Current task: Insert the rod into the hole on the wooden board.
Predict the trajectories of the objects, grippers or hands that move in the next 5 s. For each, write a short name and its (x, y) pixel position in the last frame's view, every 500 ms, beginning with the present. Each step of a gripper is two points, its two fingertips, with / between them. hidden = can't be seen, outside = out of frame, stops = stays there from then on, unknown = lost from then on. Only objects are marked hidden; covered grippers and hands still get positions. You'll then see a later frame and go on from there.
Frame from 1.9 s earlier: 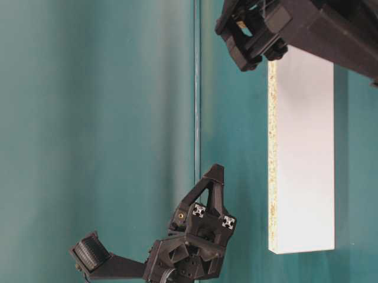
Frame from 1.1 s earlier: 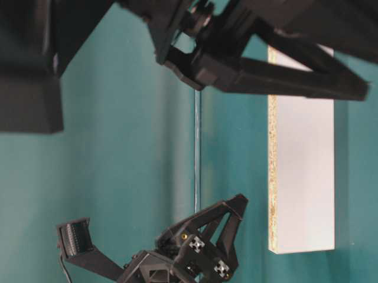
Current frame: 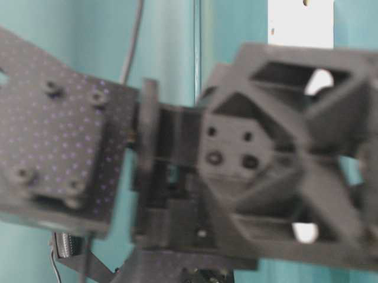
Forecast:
wooden dowel rod: hidden hidden hidden hidden hidden hidden hidden (358, 225) (243, 153) (177, 112) (151, 91)
left gripper: (253, 213)/(227, 213) (253, 213)/(227, 213) (253, 214)/(227, 214) (253, 215)/(227, 214) (253, 215)/(227, 215) (255, 218)/(229, 217) (258, 223)/(232, 221) (262, 227)/(236, 224) (266, 234)/(240, 230) (274, 242)/(246, 233) (285, 243)/(254, 232)
right gripper: (377, 212)/(377, 198) (377, 230)/(377, 212) (377, 230)/(377, 215) (377, 230)/(377, 218) (377, 230)/(377, 221) (377, 232)/(377, 225) (377, 273)/(377, 265) (361, 260)/(354, 253) (233, 172)/(226, 172) (166, 124)/(159, 126) (140, 99)/(133, 102)

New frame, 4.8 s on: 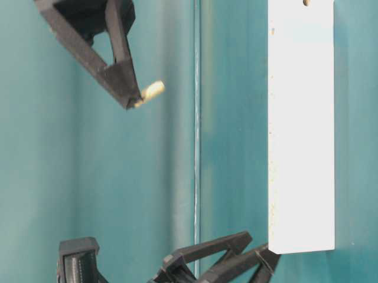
wooden dowel rod: (149, 94) (154, 87) (159, 79) (164, 71) (173, 65) (182, 59) (199, 51) (215, 43) (227, 37) (235, 34) (247, 35)
left gripper: (279, 246)/(250, 235) (293, 240)/(260, 228) (306, 233)/(270, 221) (319, 226)/(280, 214) (329, 215)/(285, 206) (324, 212)/(290, 208) (322, 212)/(296, 209) (322, 213)/(302, 210) (324, 216)/(307, 212) stops
right gripper: (137, 103)/(131, 106) (143, 94)/(136, 98) (148, 86)/(142, 90) (154, 77)/(148, 81) (163, 72)/(156, 76) (172, 65)/(165, 70) (189, 58)/(182, 62) (206, 50)/(199, 55) (217, 44)/(209, 49) (225, 40)/(218, 45) (238, 41)/(230, 46)

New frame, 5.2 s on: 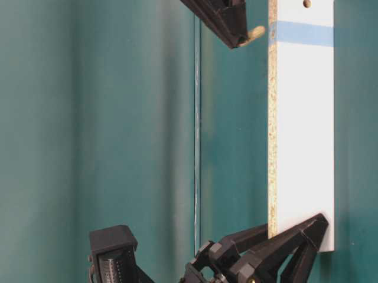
wooden dowel rod: (252, 36) (262, 41) (263, 41) (261, 37) (261, 38) (261, 38) (256, 36) (257, 34) (262, 36) (266, 39) (272, 41)
white board with blue tape: (301, 124) (301, 124) (302, 126) (302, 126) (302, 127) (302, 127) (302, 128) (302, 128) (302, 129) (302, 129) (303, 132)
left gripper: (325, 218)/(308, 214) (326, 218)/(308, 215) (327, 220)/(309, 216) (327, 221)/(309, 216) (327, 221)/(309, 217) (327, 222)/(309, 217) (328, 222)/(309, 218) (328, 222)/(309, 218) (328, 223)/(310, 219) (329, 225)/(311, 221) (331, 227)/(312, 223)
right gripper: (242, 42)/(234, 47) (253, 47)/(245, 52) (255, 45)/(246, 51) (251, 38)/(243, 43) (251, 39)/(242, 44) (250, 39)/(242, 44) (246, 36)/(237, 41) (246, 35)/(237, 40) (252, 36)/(243, 41) (258, 37)/(248, 42) (264, 39)/(254, 45)

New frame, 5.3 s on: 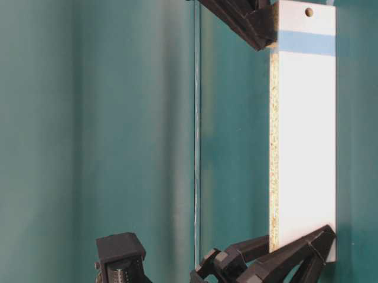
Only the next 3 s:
left gripper: (333, 229)/(314, 225) (338, 230)/(304, 223) (343, 231)/(293, 221) (330, 242)/(277, 229) (298, 262)/(257, 244) (275, 278)/(243, 256) (274, 279)/(244, 258)
right gripper: (271, 42)/(260, 48) (272, 40)/(255, 50) (272, 38)/(249, 51) (272, 37)/(246, 52) outside outside outside

